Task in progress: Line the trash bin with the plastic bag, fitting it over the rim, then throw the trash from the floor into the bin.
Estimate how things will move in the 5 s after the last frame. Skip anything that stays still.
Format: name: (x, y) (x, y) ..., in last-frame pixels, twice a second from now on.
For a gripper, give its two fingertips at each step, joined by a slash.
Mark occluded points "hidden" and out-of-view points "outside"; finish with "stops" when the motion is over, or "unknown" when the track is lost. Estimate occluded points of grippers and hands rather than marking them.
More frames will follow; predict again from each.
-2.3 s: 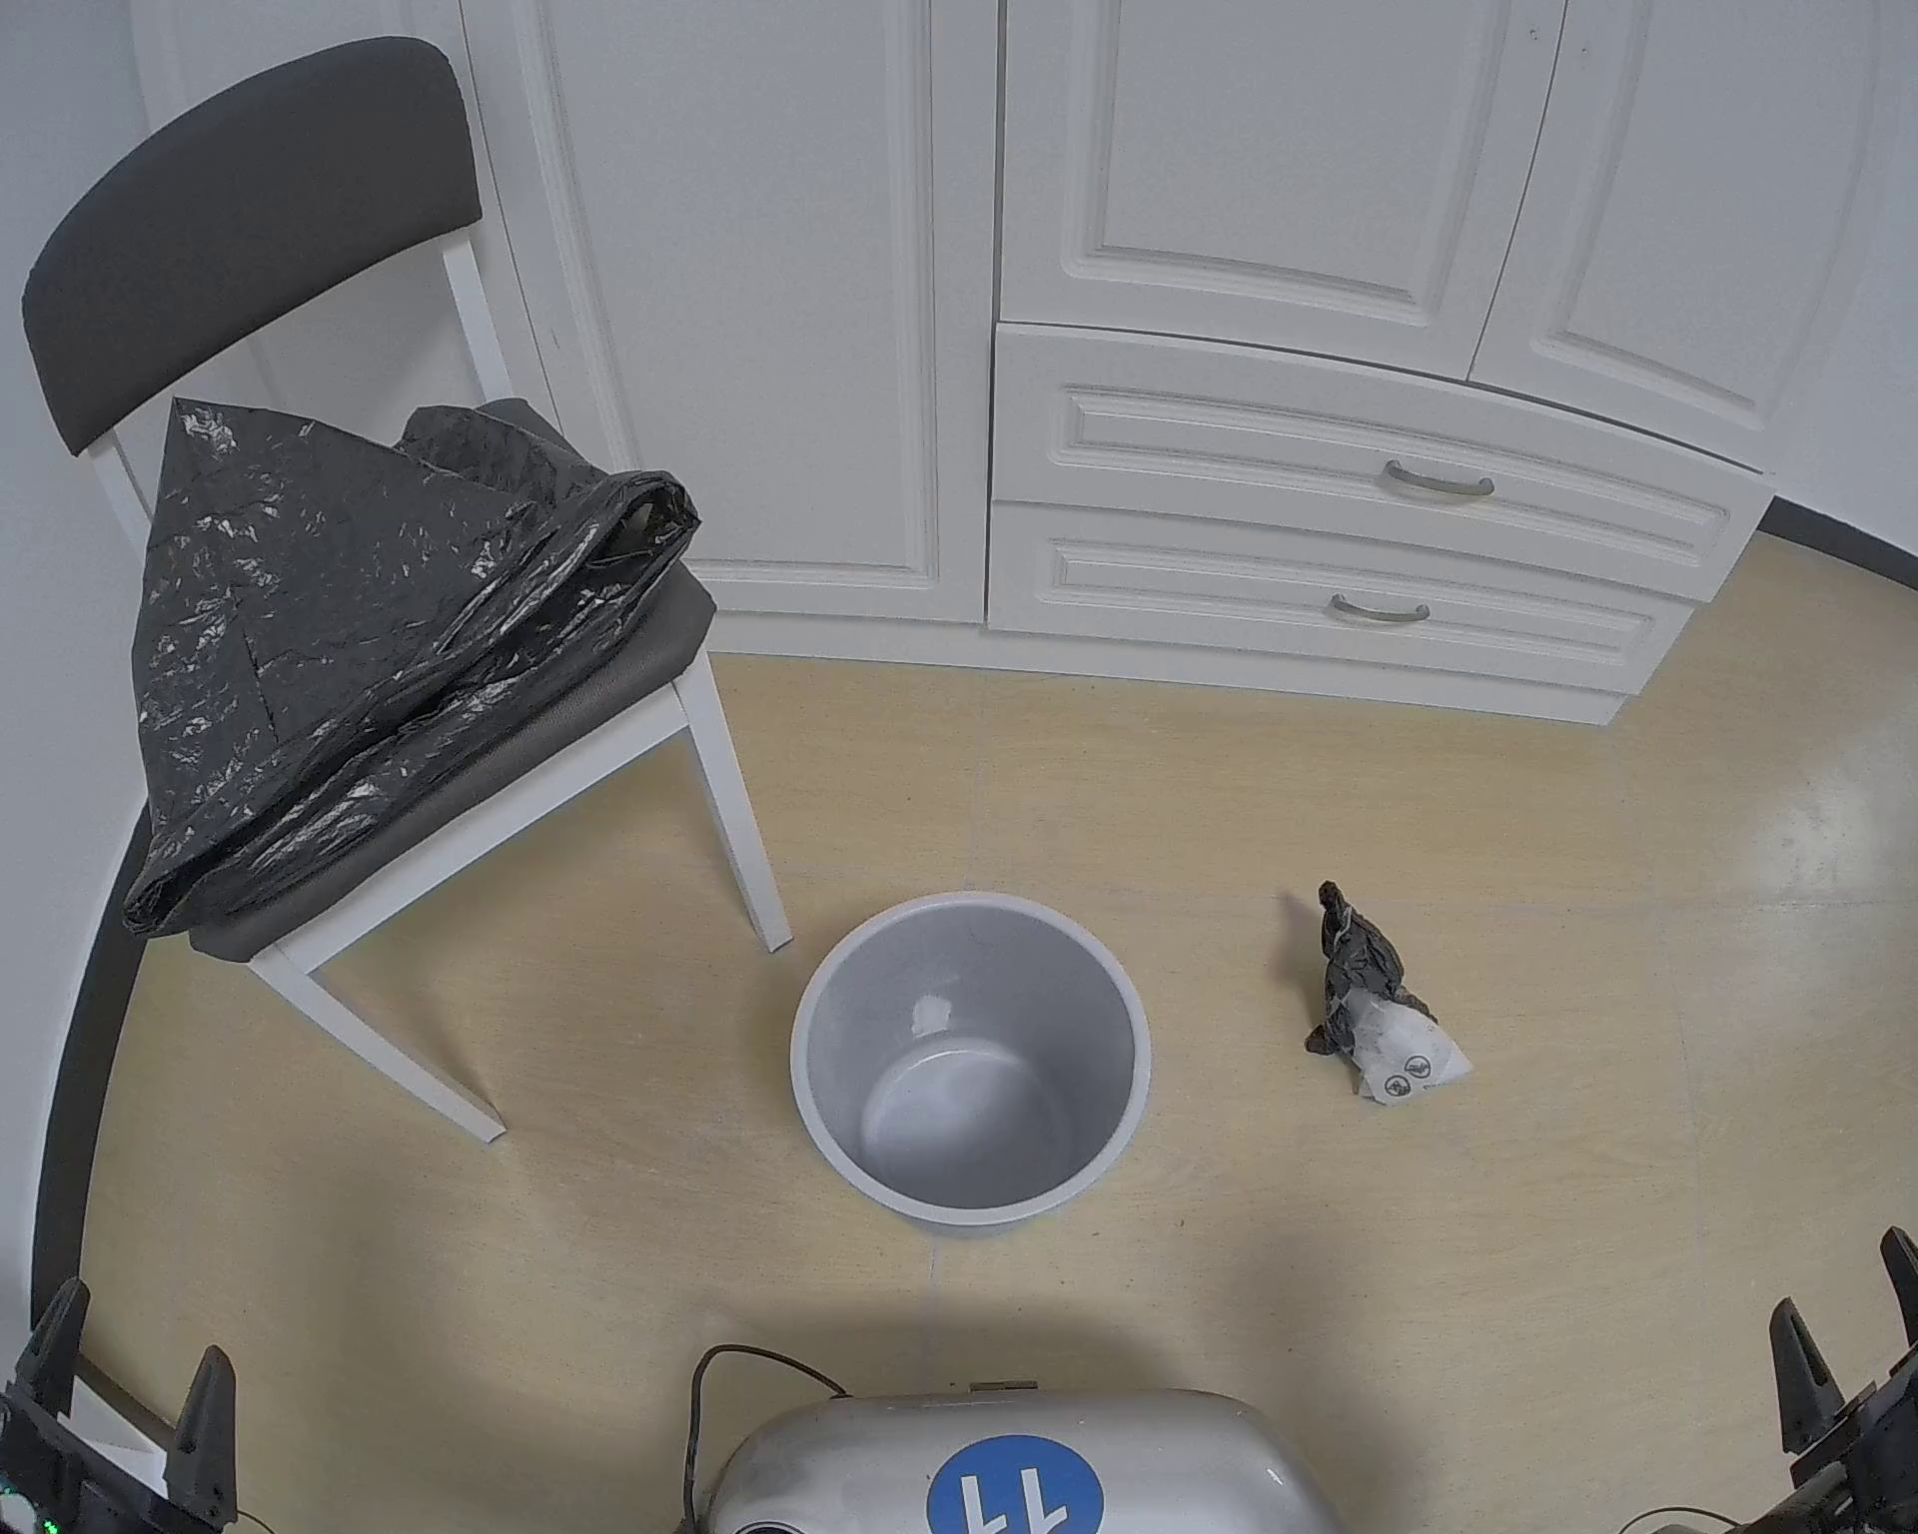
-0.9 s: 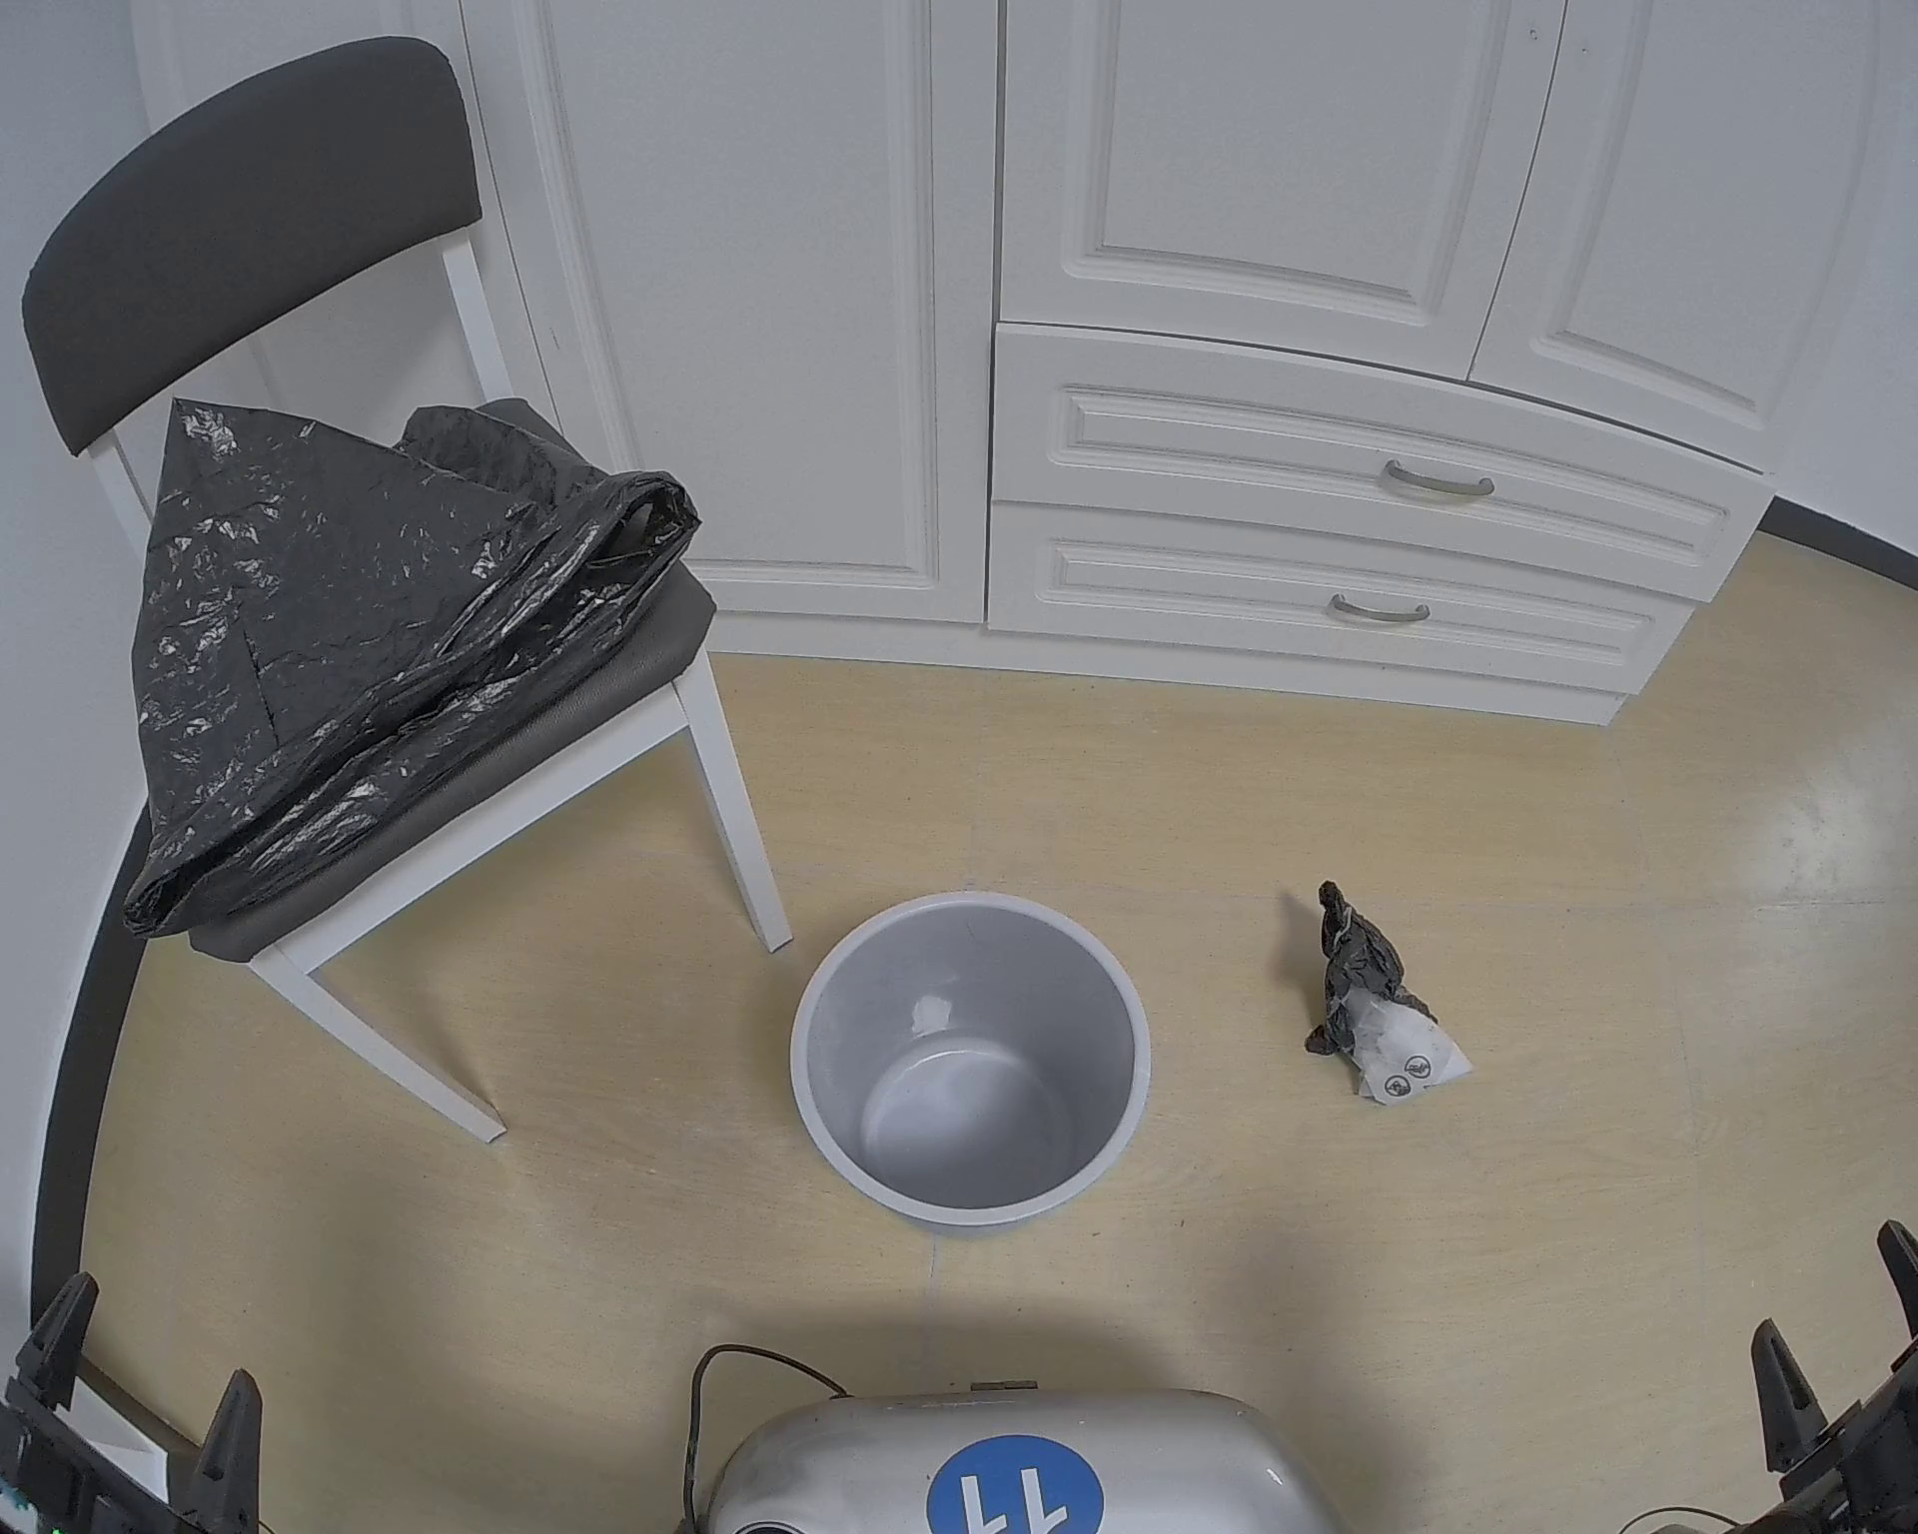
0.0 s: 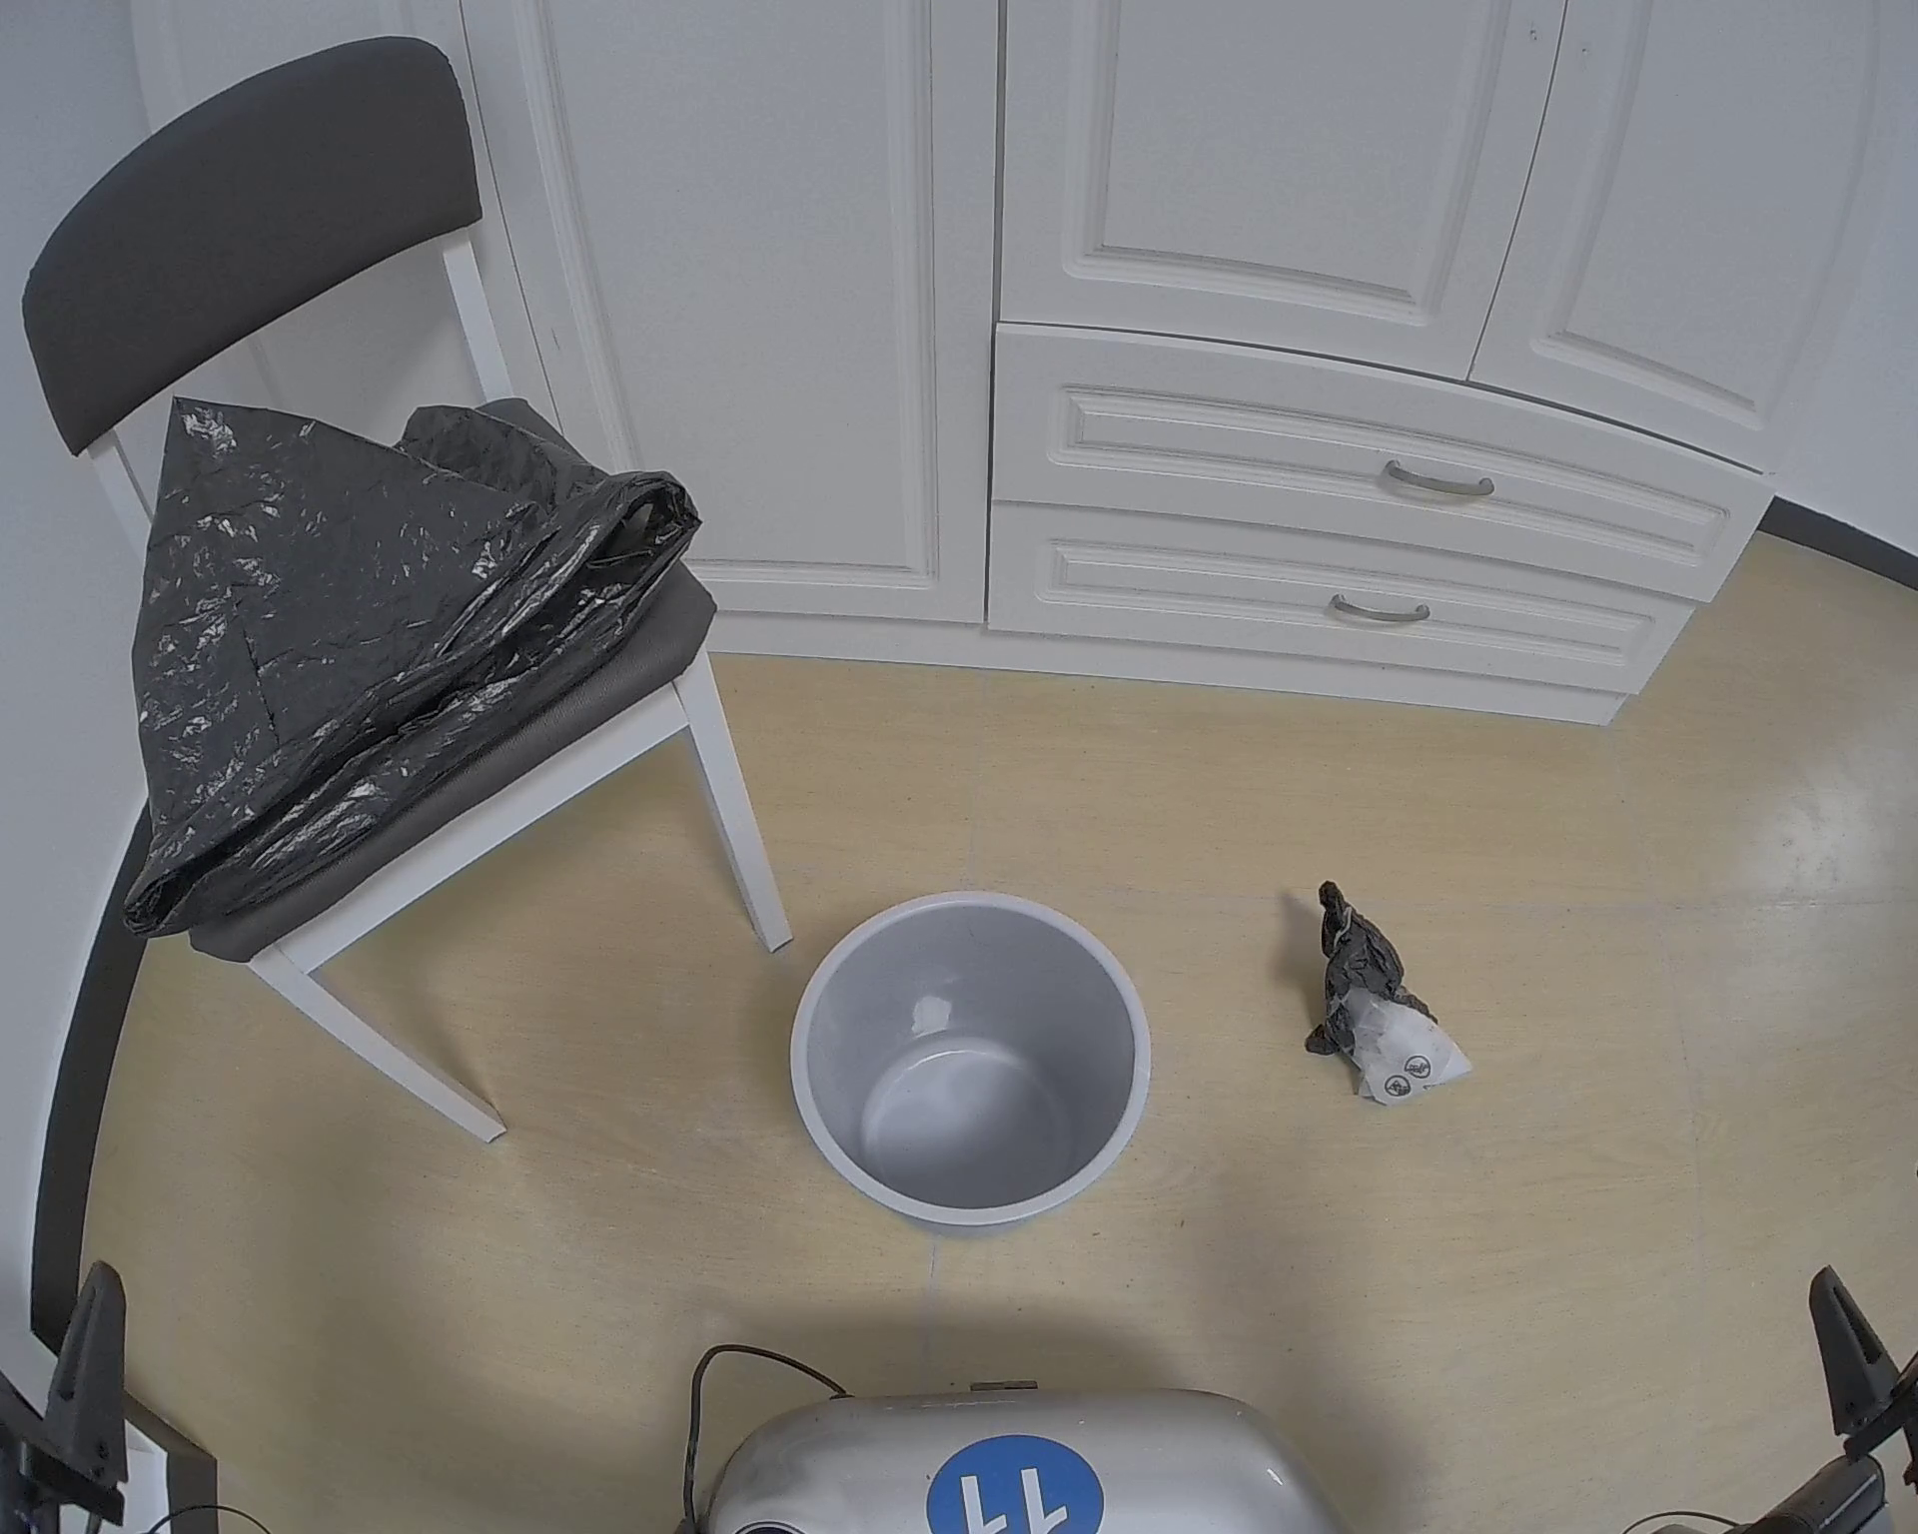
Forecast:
black plastic trash bag: (372, 629) (372, 629) (372, 629) (372, 629) (367, 636) (368, 638) (373, 637) (378, 635) (370, 640) (407, 620) (431, 621)
robot's left gripper: outside/(103, 1263) outside/(134, 970) (26, 879)/(139, 911) (48, 871)/(155, 892) (73, 904)/(180, 917) (87, 869)/(194, 883) (88, 817)/(198, 825) (81, 857)/(192, 863) (132, 872)/(138, 873) (182, 809)/(189, 810) (219, 761)/(226, 762)
robot's right gripper: (1825, 1272)/outside (1883, 935)/outside (1864, 646)/outside (1829, 665)/(1901, 732) (1818, 690)/(1892, 752) (1815, 694)/(1889, 755) (1818, 689)/(1892, 751) (1821, 688)/(1894, 750) (1809, 704)/(1883, 763) (1749, 803)/(1834, 819) (1701, 887)/(1797, 877)

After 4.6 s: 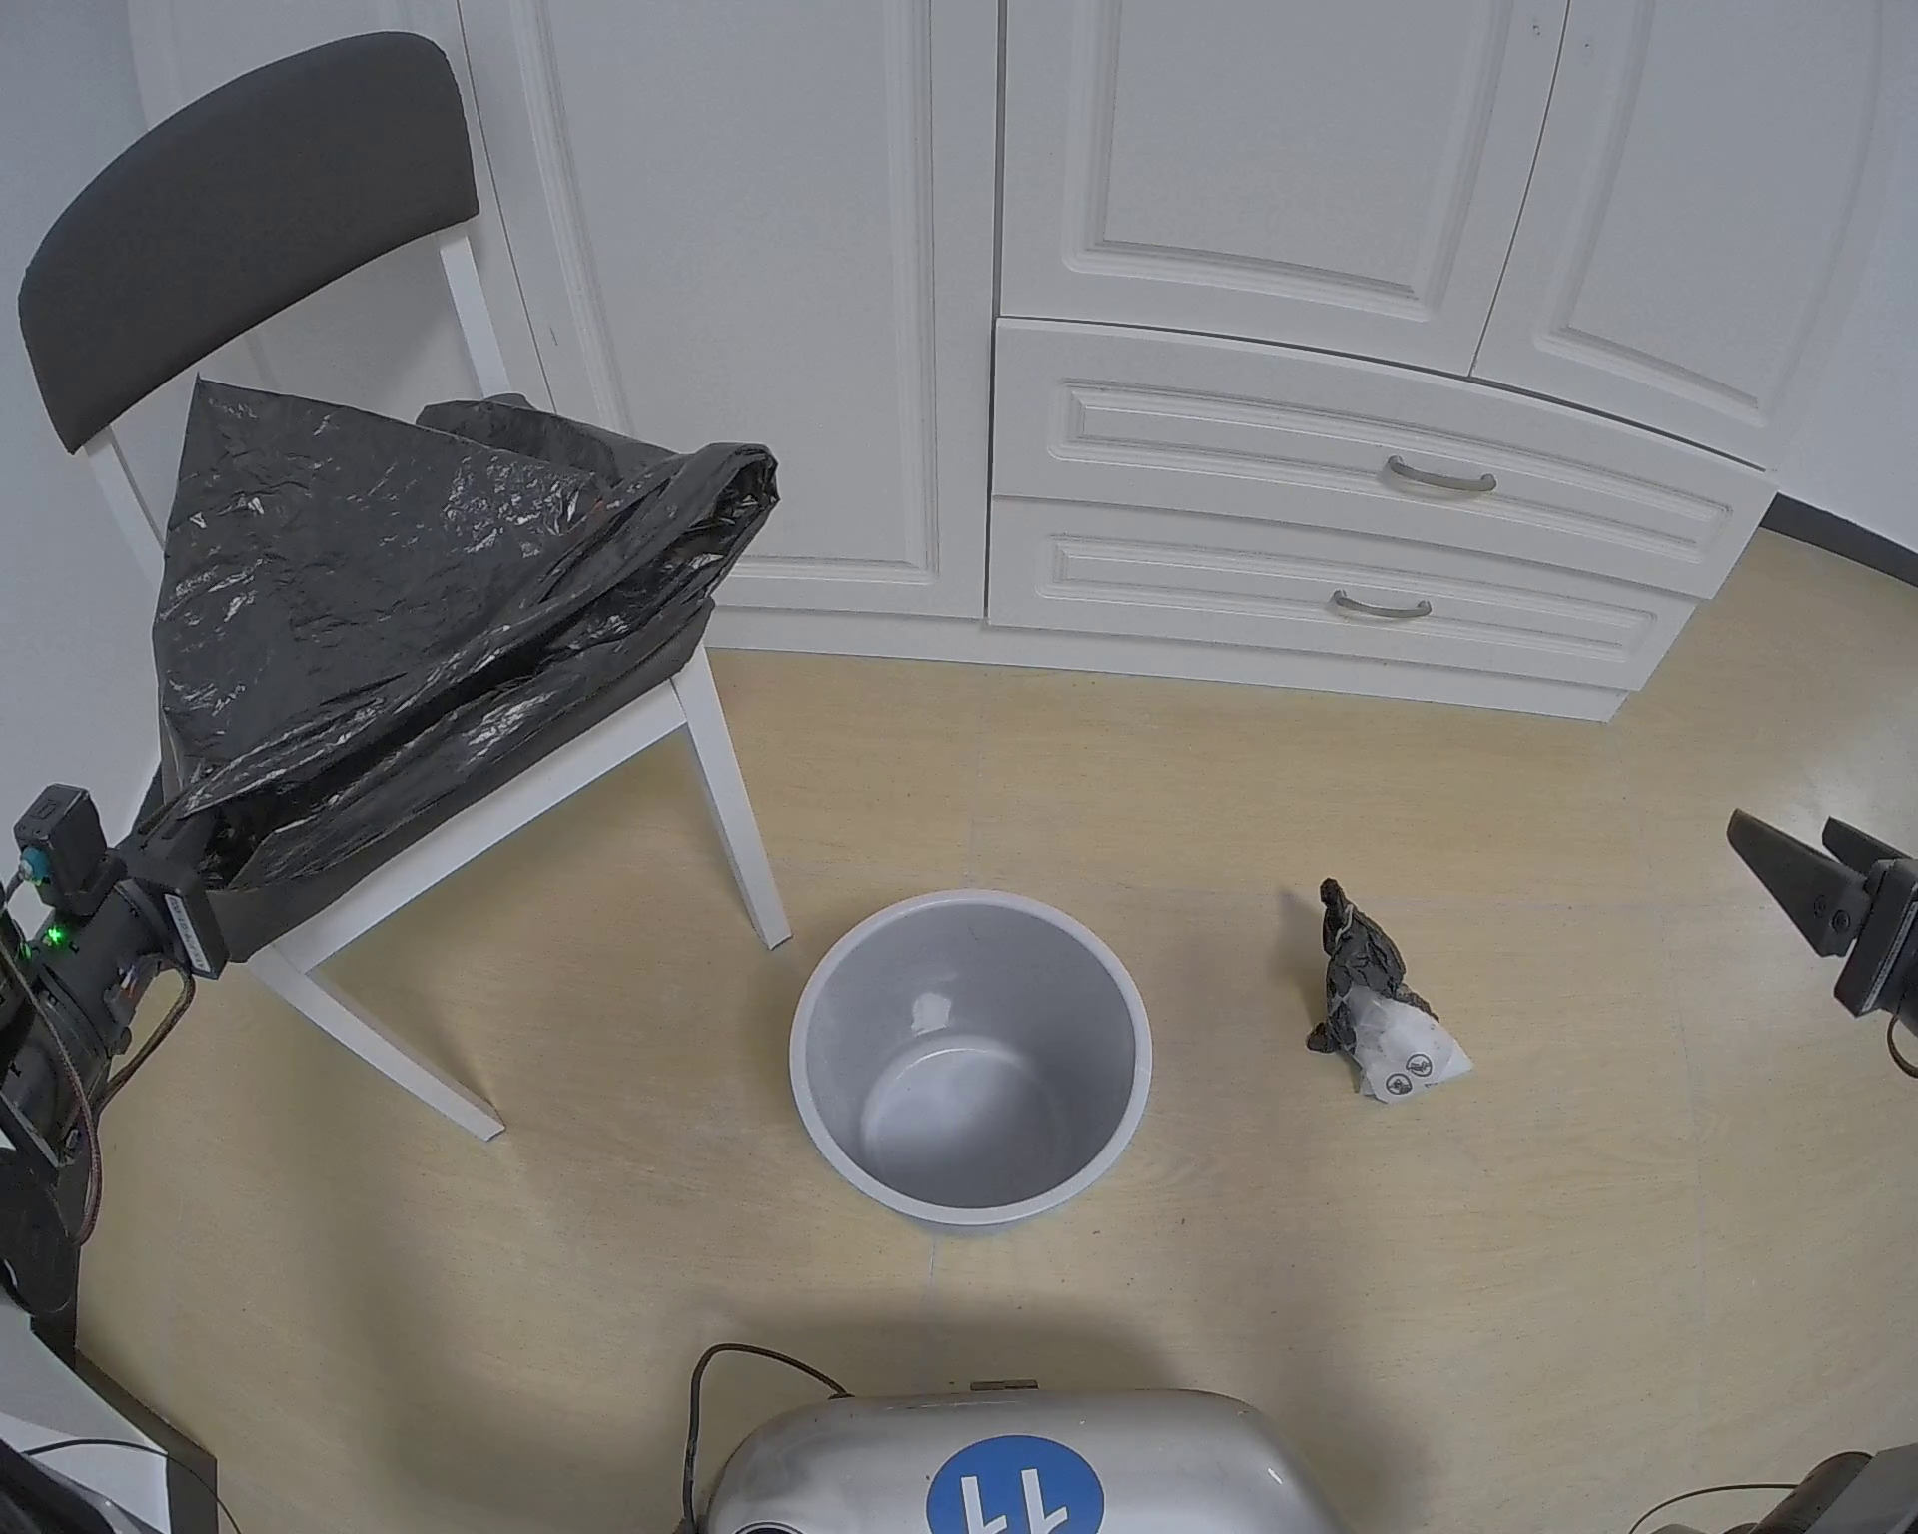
black plastic trash bag: (417, 614) (435, 623) (500, 662) (569, 737) (634, 759) (714, 708) (759, 677) (725, 670) (668, 638) (622, 622) (576, 606)
robot's left gripper: (201, 791)/(208, 792) (220, 750)/(227, 752) (248, 669)/(255, 672) (297, 677)/(304, 682) (357, 589)/(365, 591) (490, 449)/(501, 448) (354, 329)/(362, 327) (275, 283)/(279, 279) (150, 194)/(149, 187) (74, 169)/(71, 163) (65, 168)/(61, 161)
robot's right gripper: (1740, 825)/(1828, 831) (1682, 903)/(1779, 881) (1650, 957)/(1760, 905) (1661, 941)/(1778, 884) (1630, 851)/(1751, 804) (1304, 936)/(1477, 875) (1175, 939)/(1362, 902) (1175, 832)/(1354, 847) (1144, 822)/(1316, 857) (1075, 814)/(1240, 858) (1051, 863)/(1218, 897)

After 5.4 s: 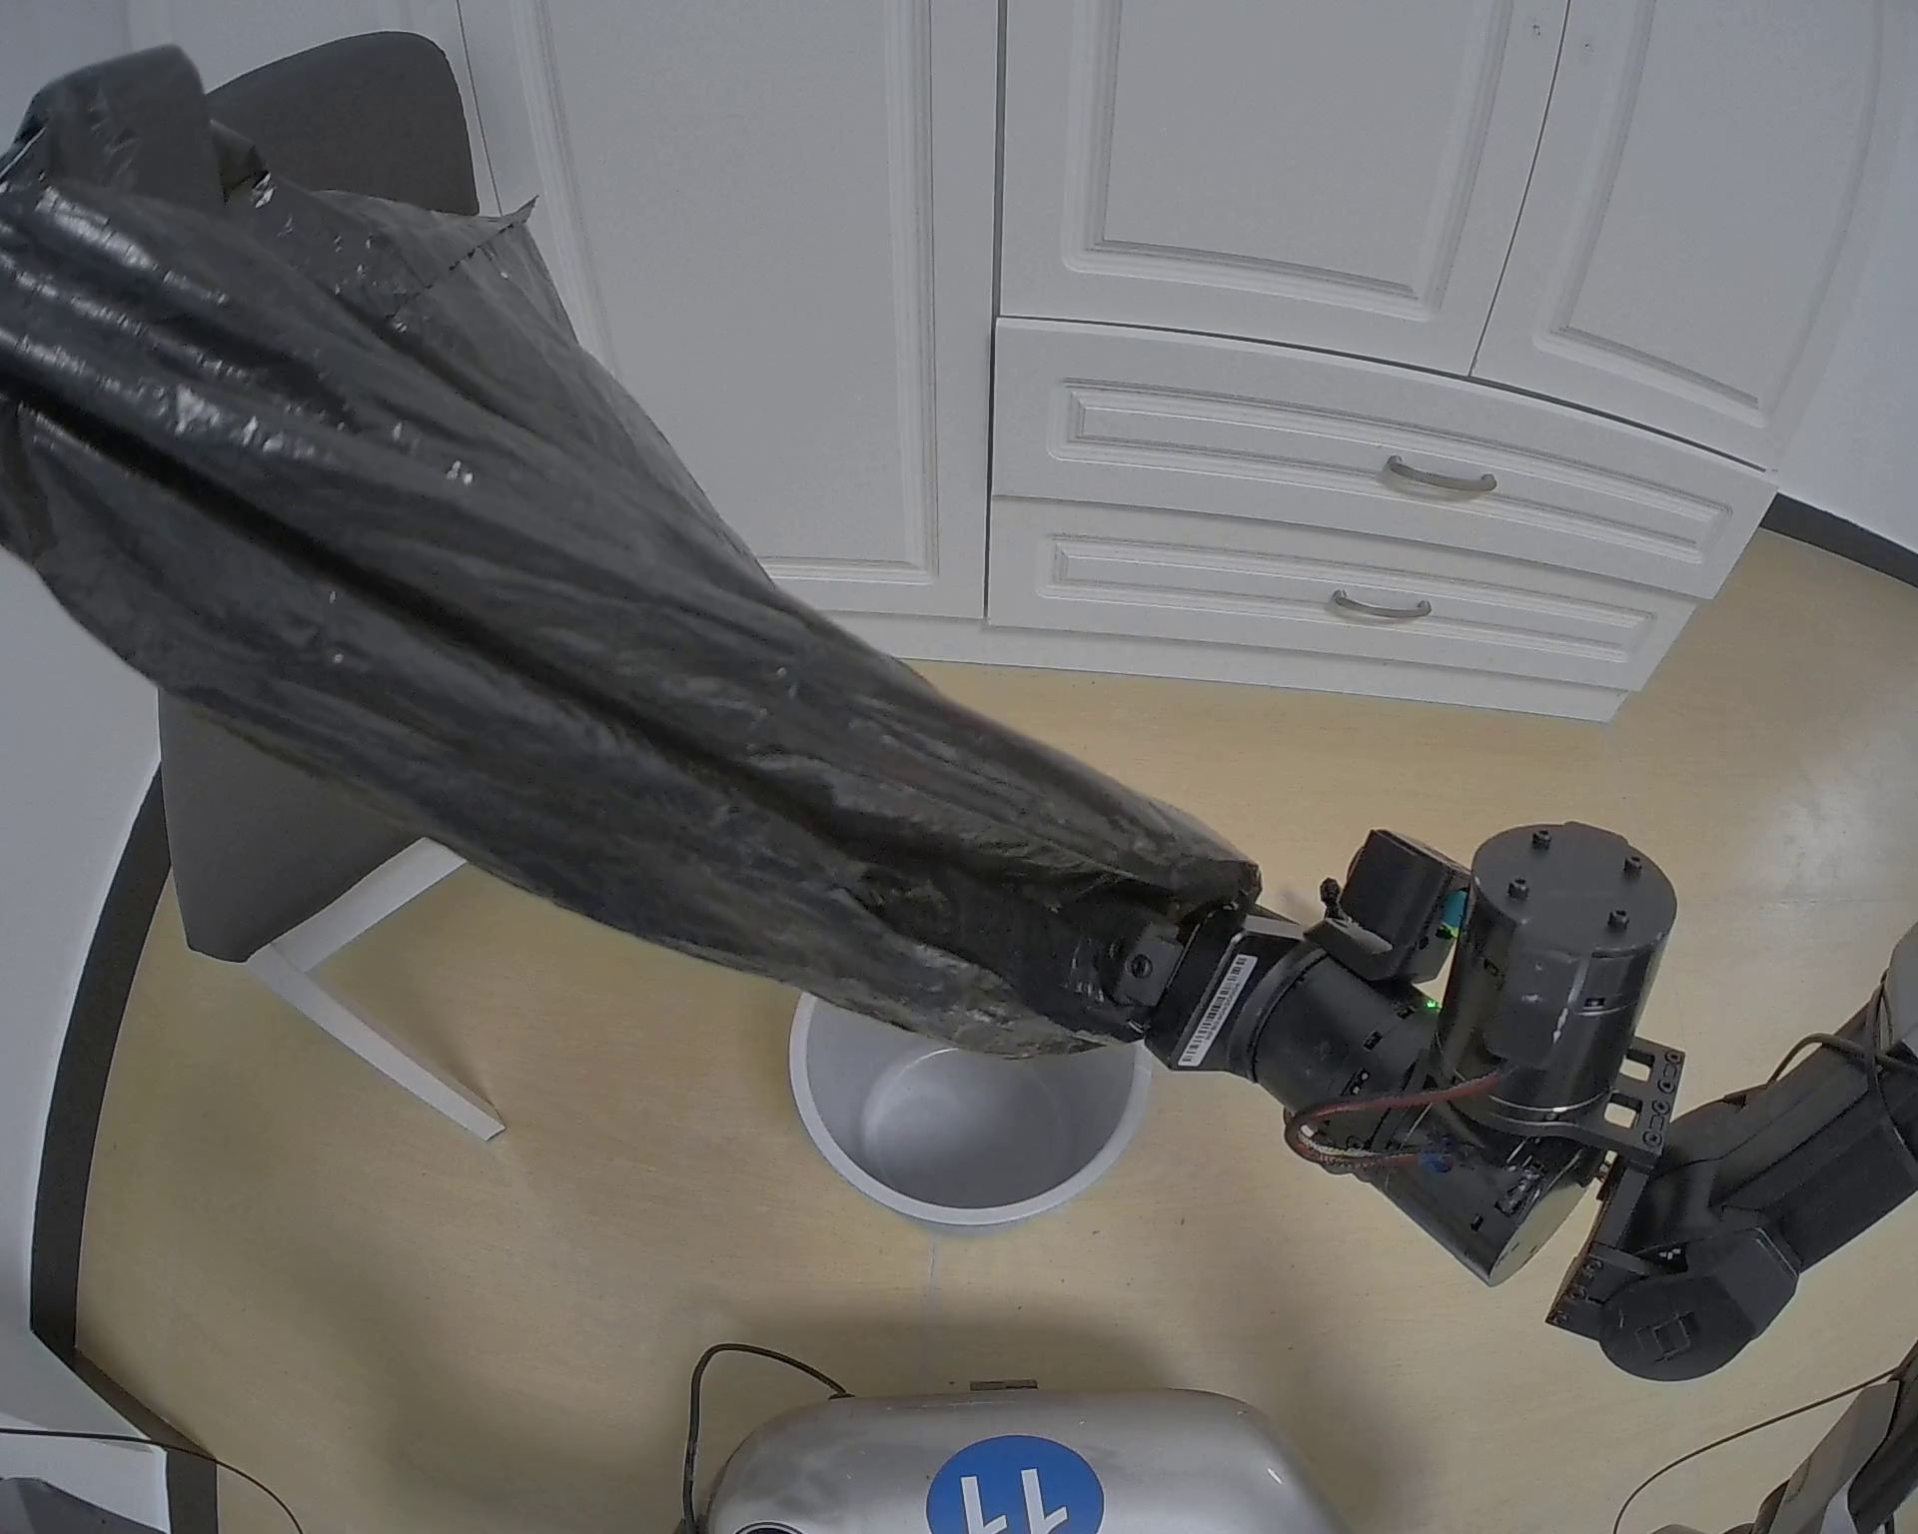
black plastic trash bag: (539, 593) (562, 619) (587, 663) (749, 851) (893, 917) (919, 998) (943, 1054) (985, 1066) (977, 1075) (931, 1091) (922, 1083)
robot's left gripper: (42, 162)/(39, 155) (46, 166)/(42, 159) (59, 171)/(55, 164) (298, 464)/(301, 466) (419, 681)/(429, 689) (431, 764)/(442, 774) (483, 839)/(494, 854) (663, 938)/(676, 958) (800, 983)/(814, 1003) (880, 956)/(895, 972) (967, 887)/(982, 897)
robot's right gripper: (1064, 875)/(1228, 906) (1050, 856)/(1218, 891) (1147, 853)/(1156, 855) (1254, 795)/(1263, 796) (1361, 753)/(1371, 752) (1400, 855)/(1411, 850) (1386, 958)/(1397, 951) (1322, 950)/(1334, 942) (1131, 1068)/(1144, 1058) (1134, 946)/(1146, 942) (1152, 1000)/(1163, 1000)

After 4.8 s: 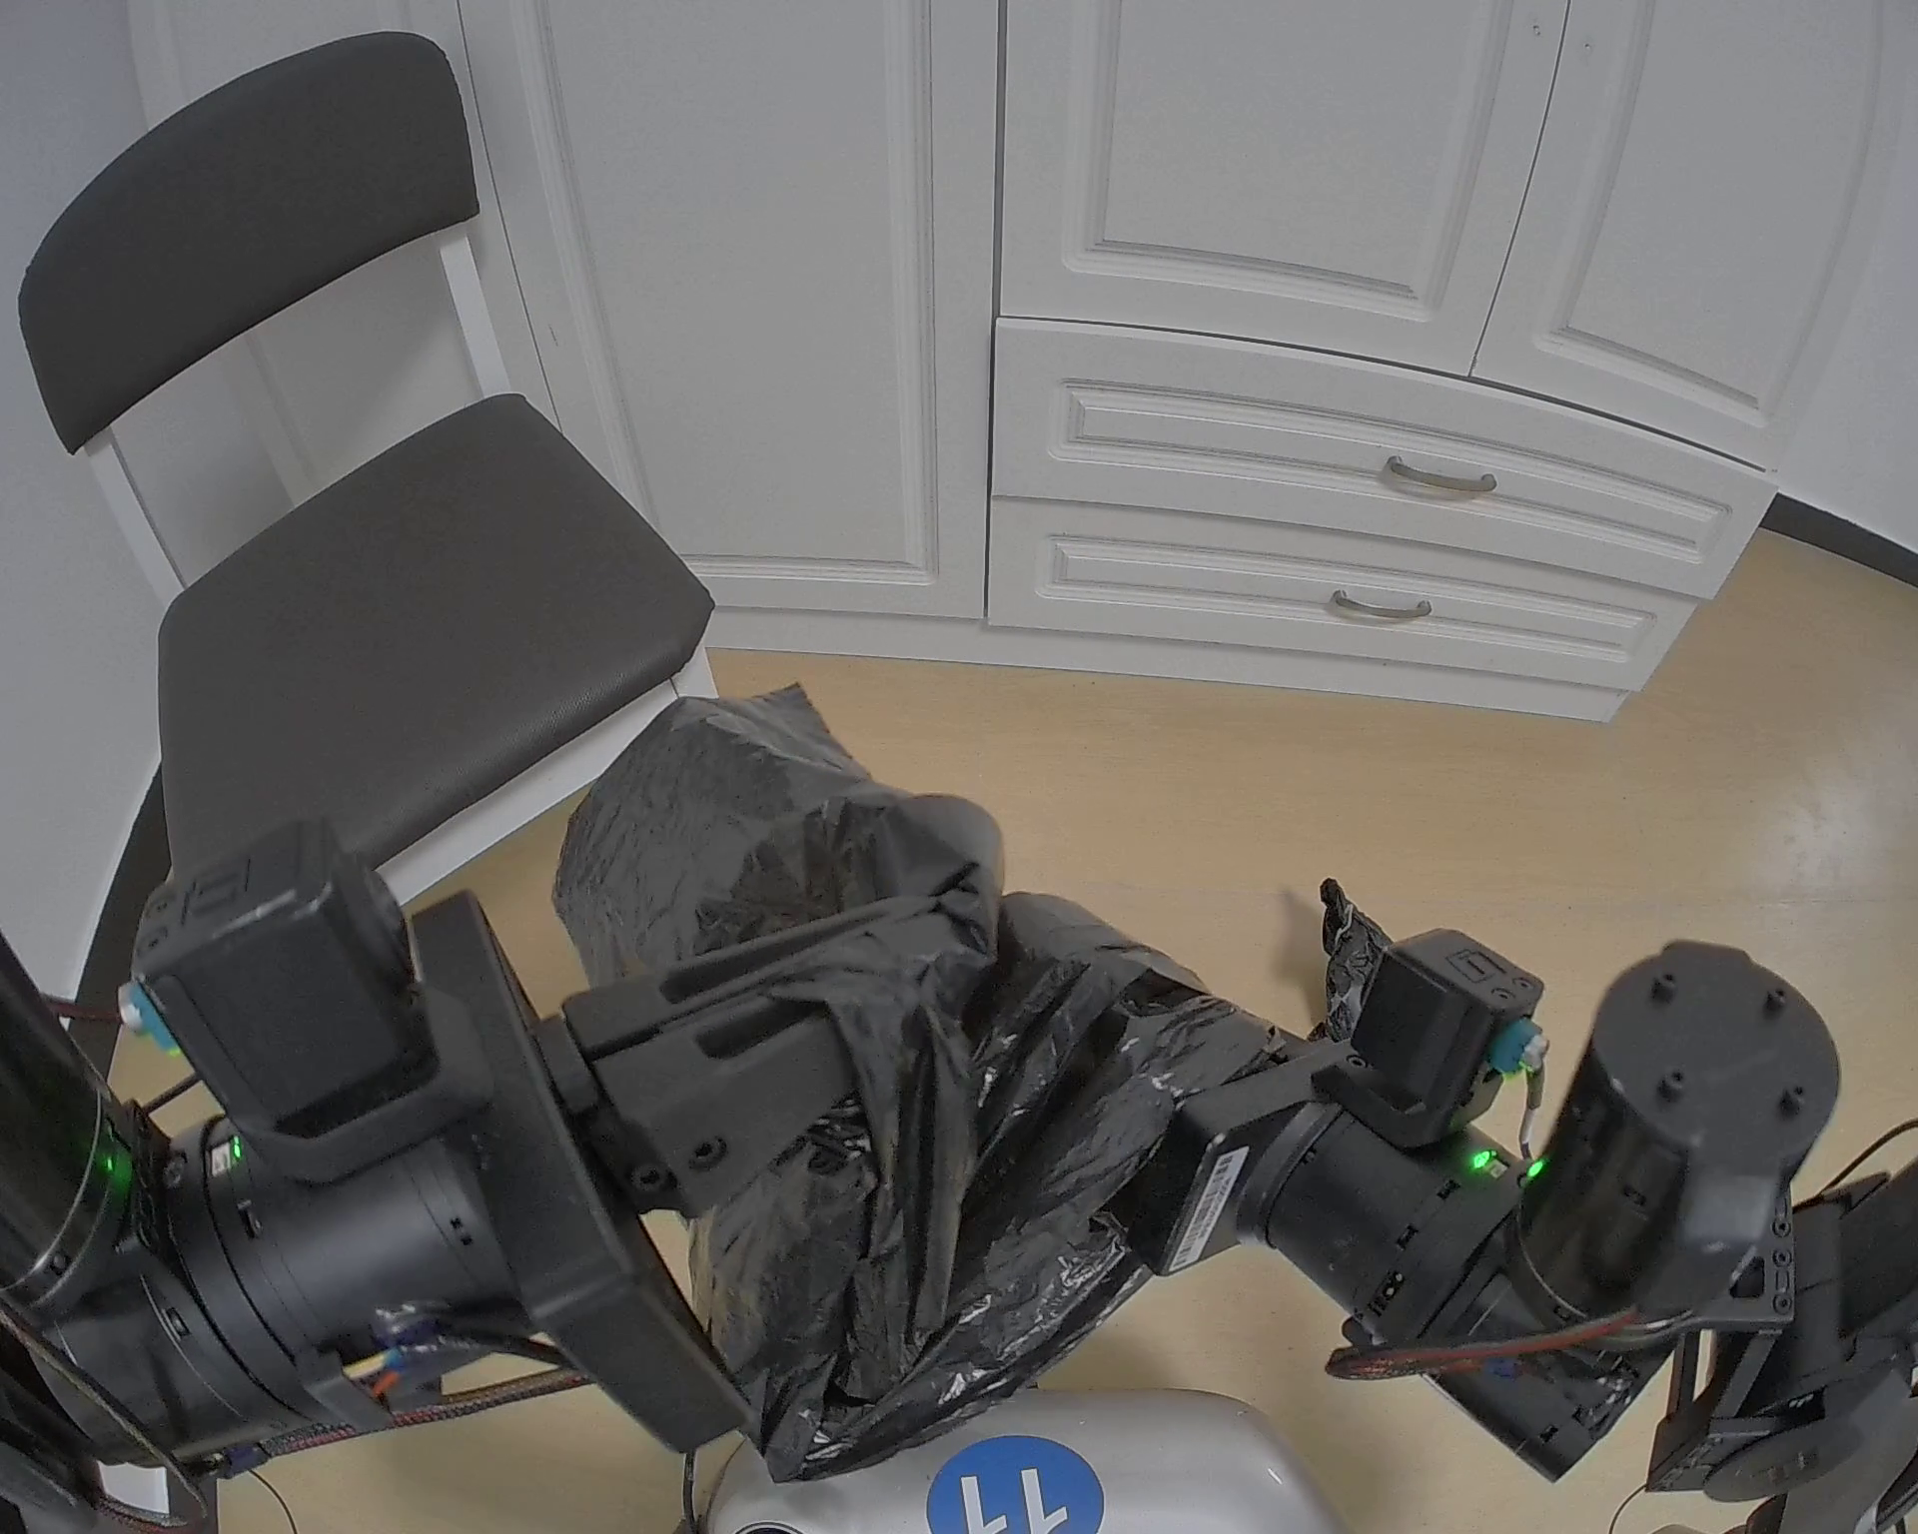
black plastic trash bag: (911, 1091) (954, 1067) (1028, 1034) (1025, 1055) (1040, 1052) (1034, 1069) (1027, 1087) (1007, 1072) (977, 1037) (980, 1016) (1003, 1040)
robot's left gripper: (935, 924)/(950, 937) (1013, 796)/(1028, 799) (1053, 813)/(1065, 812) (1071, 857)/(1082, 856) (1111, 852)/(1120, 850) (1081, 908)/(1089, 906) (1073, 930)/(1080, 928) (1017, 918)/(1023, 915) (921, 836)/(927, 832) (895, 824)/(900, 821) (810, 911)/(817, 911)
robot's right gripper: (1124, 984)/(1136, 981) (1212, 893)/(1223, 896) (1210, 895)/(1219, 899) (1199, 928)/(1209, 931) (1226, 933)/(1235, 936) (1155, 952)/(1163, 955) (1091, 988)/(1099, 991) (1051, 983)/(1057, 986) (1074, 917)/(1080, 920) (1122, 889)/(1128, 892) (1240, 895)/(1246, 897)

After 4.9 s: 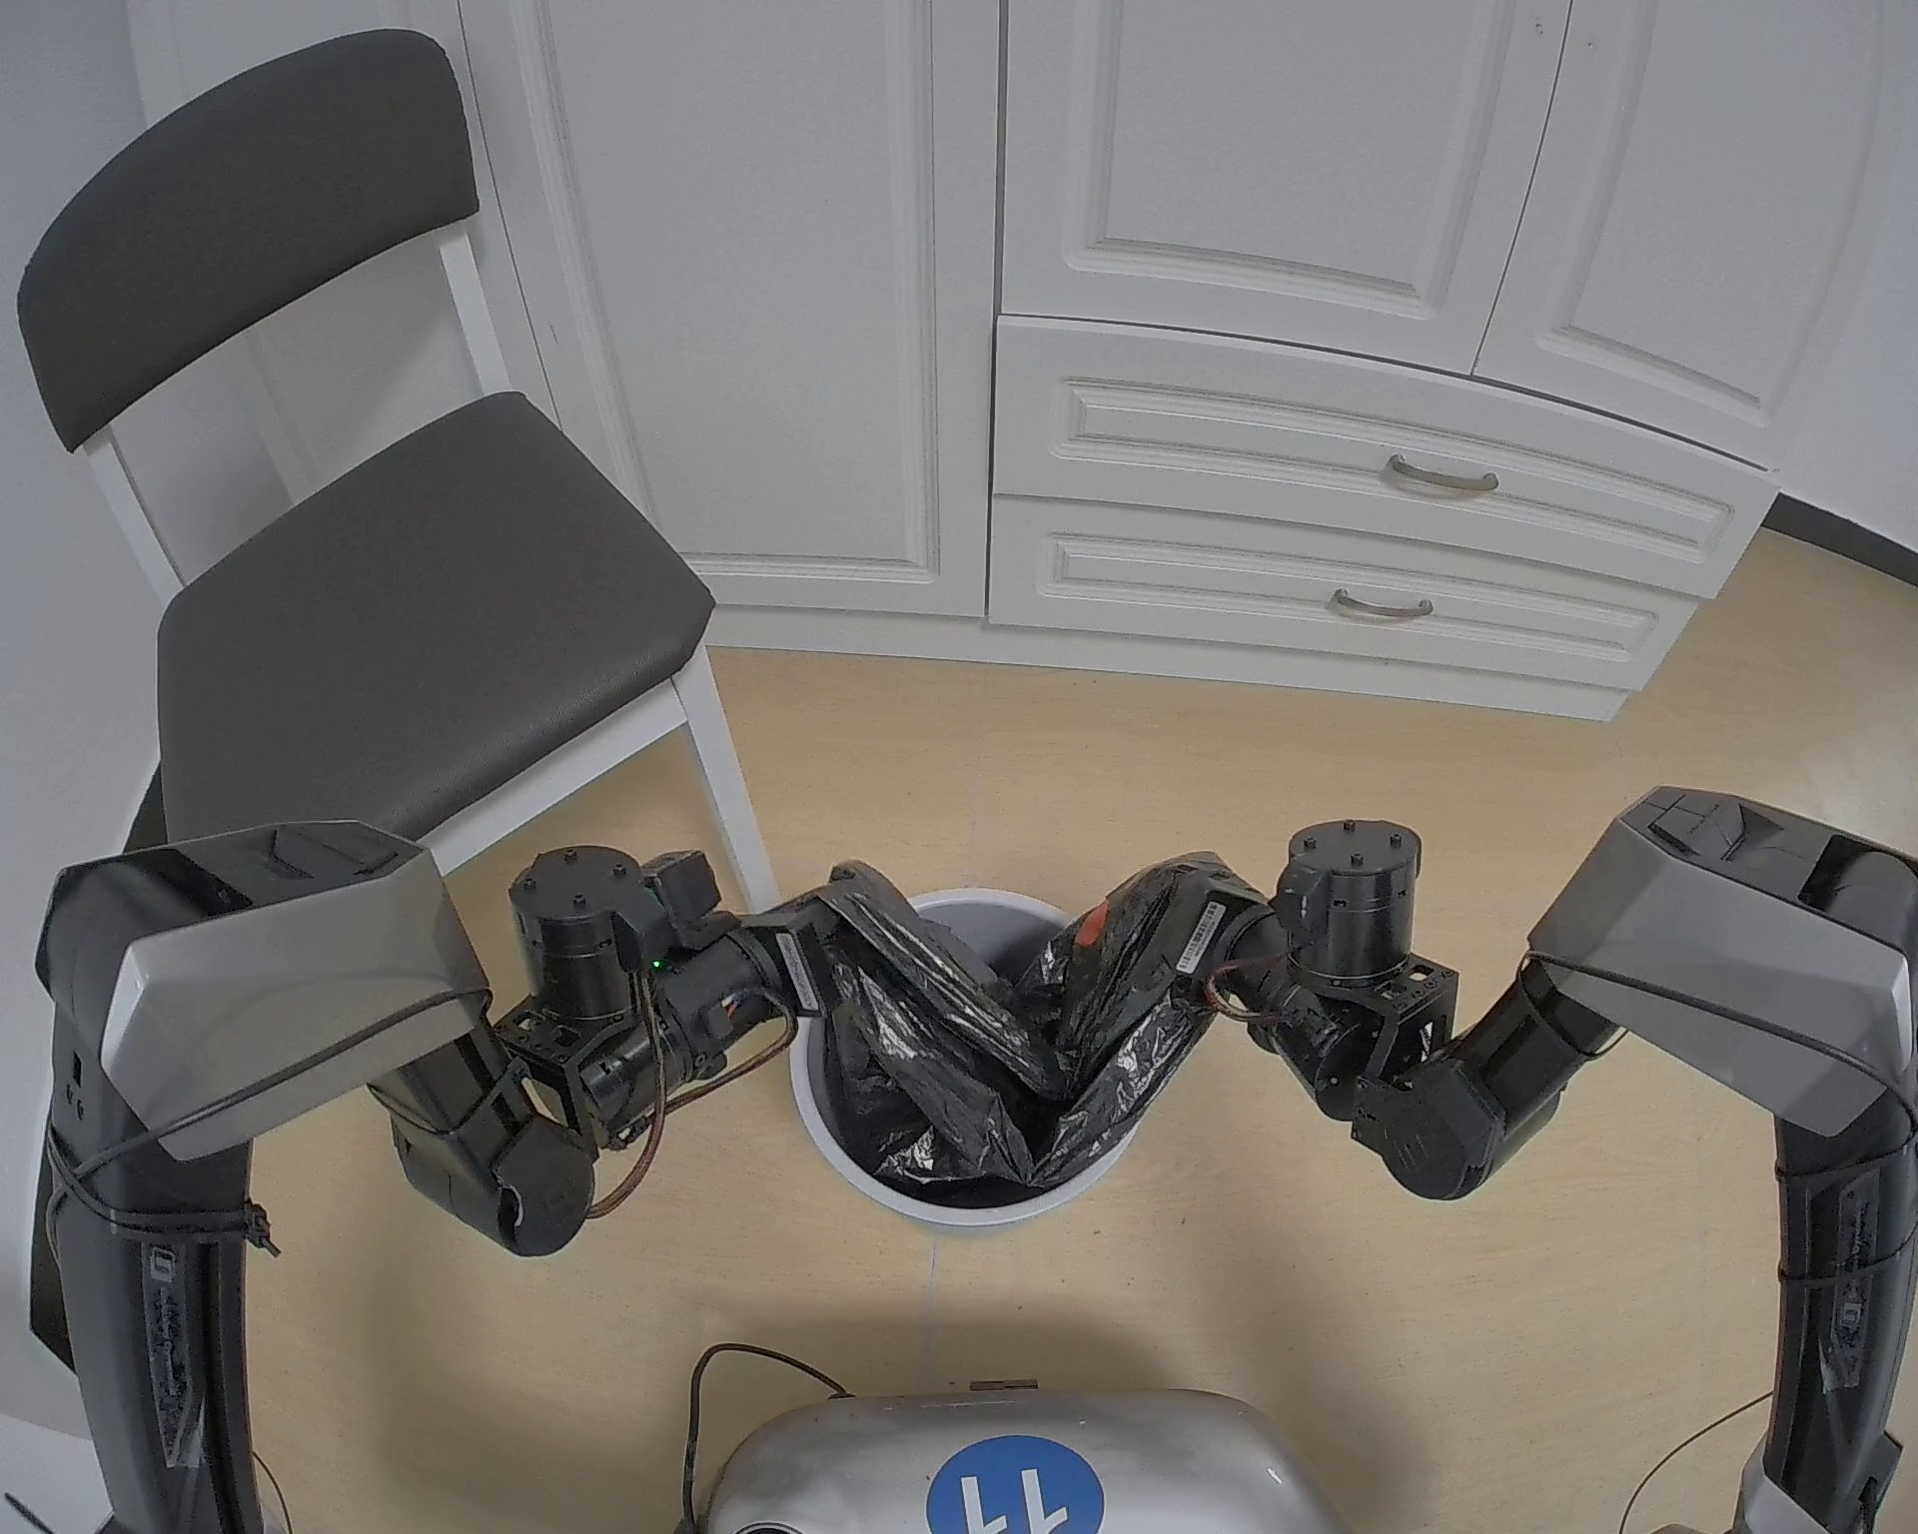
black plastic trash bag: (1001, 1037) (1013, 1055) (1025, 1112) (1019, 1150) (1019, 1150) (988, 1141) (985, 1148) (990, 1171) (1023, 1156) (1037, 1145) (1043, 1150)
robot's left gripper: (835, 894)/(842, 894) (731, 965)/(738, 966) (741, 1062)/(747, 1064) (721, 1159)/(727, 1164) (750, 1110)/(756, 1114) (719, 1050)/(726, 1053) (730, 1067)/(736, 1069) (746, 1066)/(753, 1068) (751, 1046)/(758, 1049) (730, 1061)/(736, 1063) (737, 1067)/(744, 1069)
robot's right gripper: (1214, 888)/(1220, 890) (1315, 974)/(1322, 972) (1336, 1129)/(1342, 1125) (1331, 1205)/(1337, 1200) (1277, 1189)/(1283, 1184) (1202, 1189)/(1208, 1186) (1189, 1208)/(1196, 1204) (1166, 1270)/(1281, 1179) (1240, 1260)/(1348, 1125) (1283, 1254)/(1374, 1105) (1286, 1224)/(1379, 1073)

